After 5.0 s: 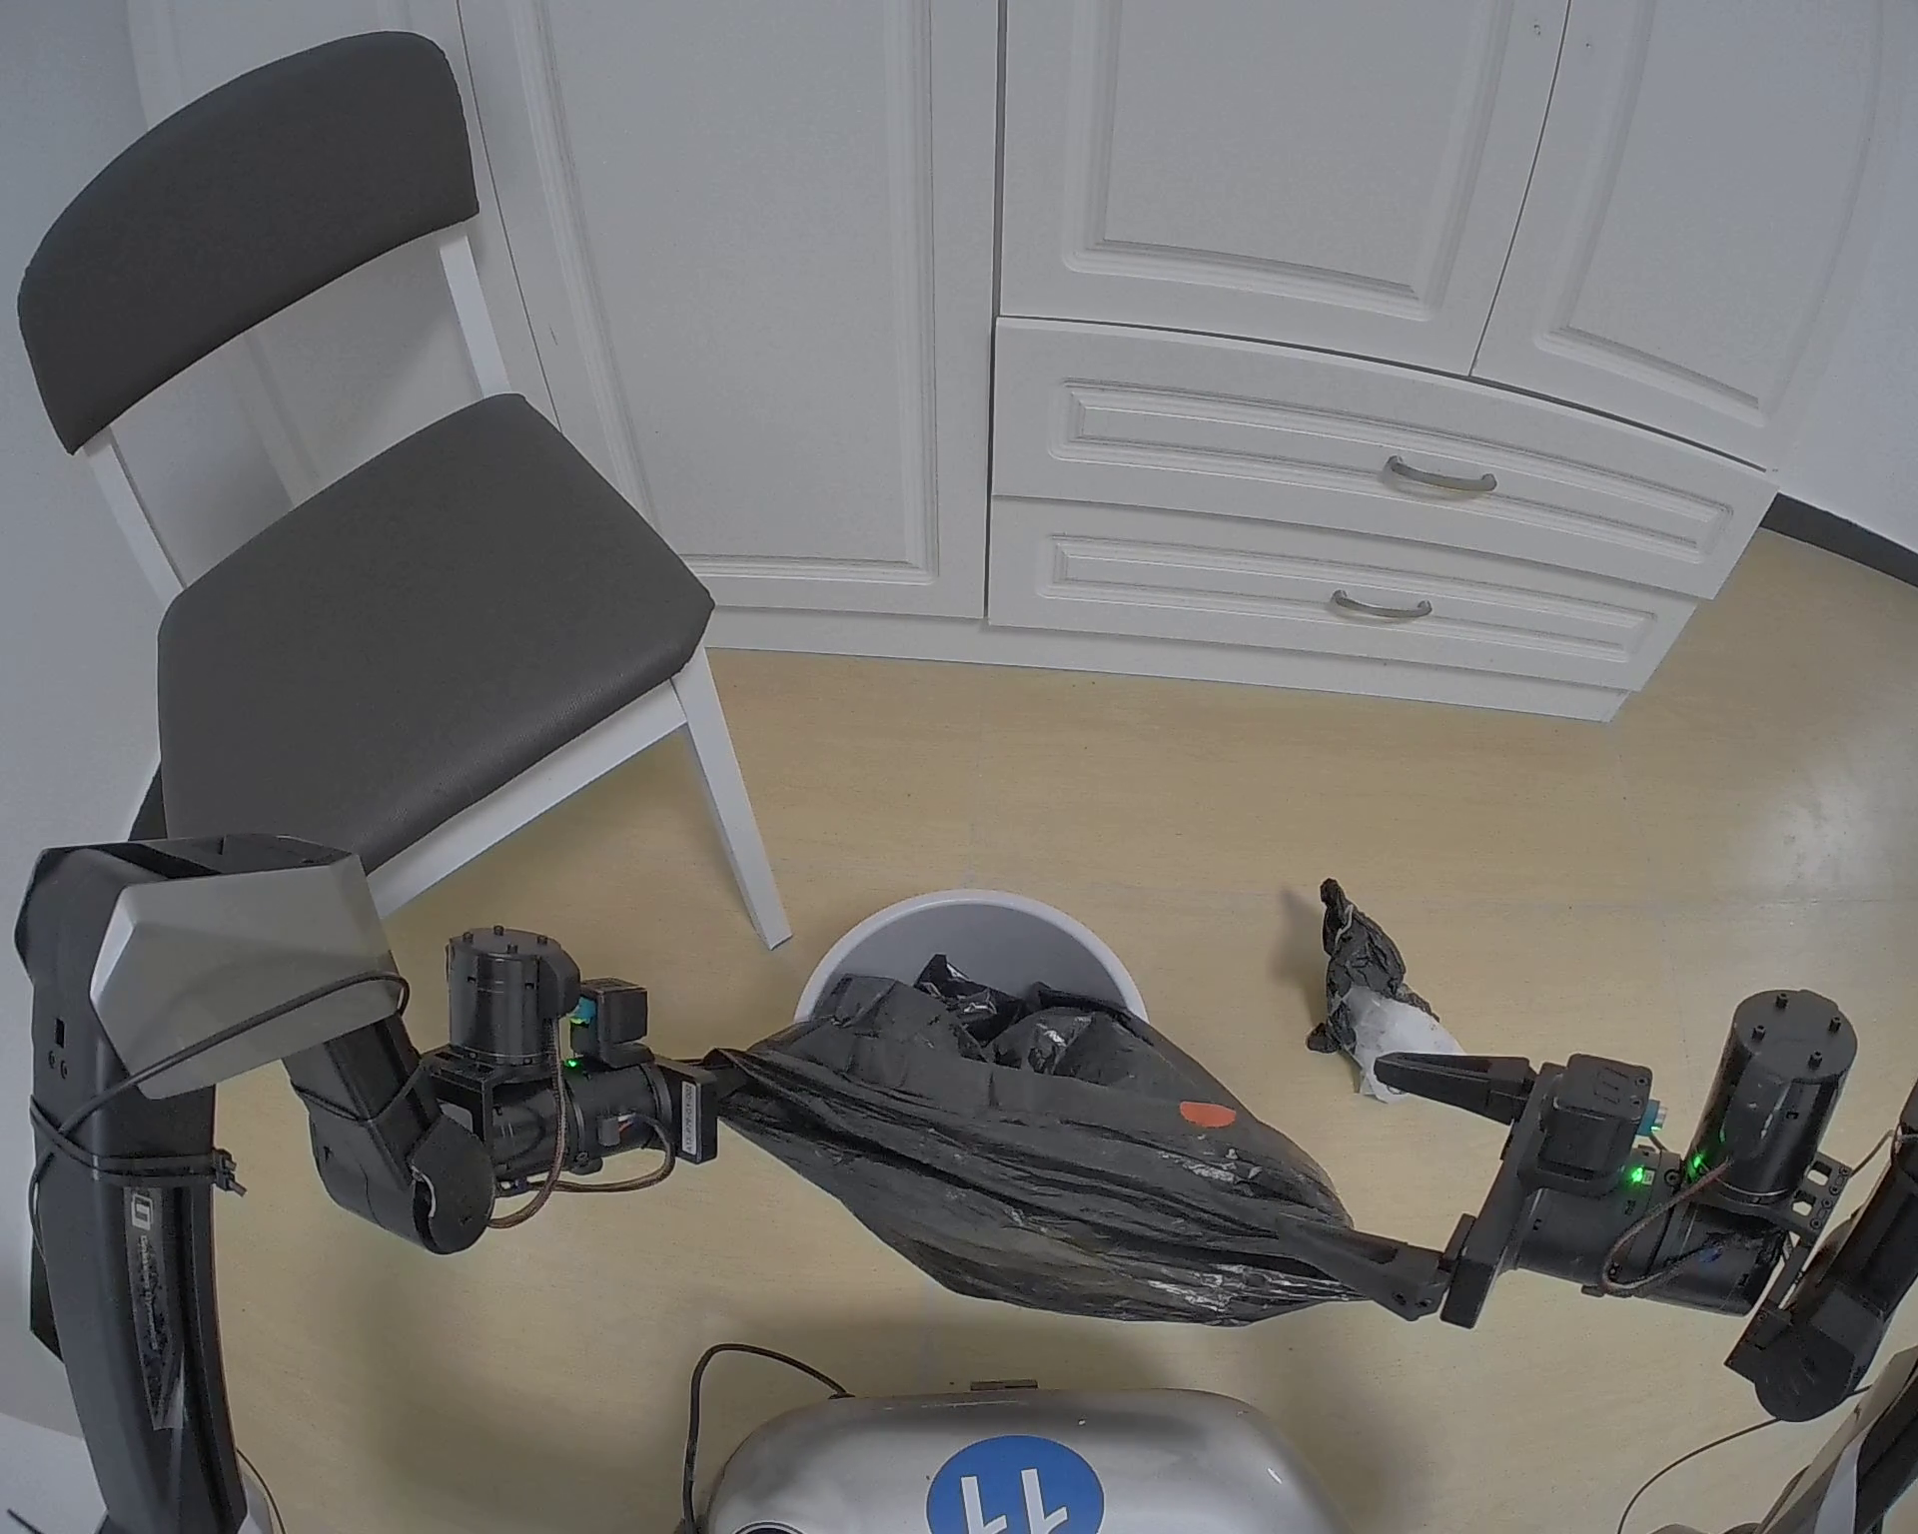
black plastic trash bag: (1043, 1150) (1016, 1160) (991, 1168) (973, 1163) (966, 1160) (966, 1155) (968, 1145) (968, 1139) (974, 1133) (983, 1067) (989, 1028)
robot's left gripper: (737, 1067)/(744, 1069) (748, 1085)/(755, 1087) (724, 1039)/(731, 1041) (725, 1051)/(732, 1053) (726, 1051)/(732, 1053) (675, 1039)/(785, 1071) (670, 1035)/(789, 1069) (670, 1035)/(789, 1068) (665, 1027)/(784, 1060) (663, 1000)/(783, 1032) (664, 991)/(784, 1021)
robot's right gripper: (1286, 1224)/(1379, 1073) (1209, 1221)/(1329, 1095) (1149, 1282)/(1268, 1159) (1033, 1272)/(1174, 1176) (927, 1270)/(1077, 1201) (925, 1268)/(1075, 1207) (939, 1256)/(1088, 1199) (1013, 1189)/(1043, 1179) (1007, 992)/(1015, 991) (1017, 765)/(1024, 765) (1035, 784)/(1055, 784)

